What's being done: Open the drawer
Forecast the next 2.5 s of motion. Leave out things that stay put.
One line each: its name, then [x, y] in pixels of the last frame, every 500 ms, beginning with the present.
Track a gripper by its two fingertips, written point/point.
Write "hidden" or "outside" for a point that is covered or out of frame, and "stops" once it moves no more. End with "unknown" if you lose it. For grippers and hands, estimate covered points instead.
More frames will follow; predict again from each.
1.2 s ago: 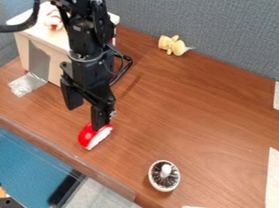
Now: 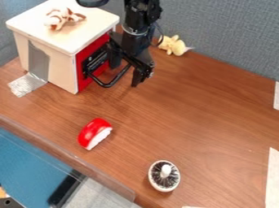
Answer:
wooden drawer with red front: [77, 50] [81, 52] [85, 54] [97, 61] [116, 71] [117, 71]
black robot gripper: [115, 67]/[135, 85] [119, 77]/[133, 89] [123, 86]/[131, 93] [137, 96]/[143, 100] [157, 104]/[164, 109] [158, 85]/[181, 97]

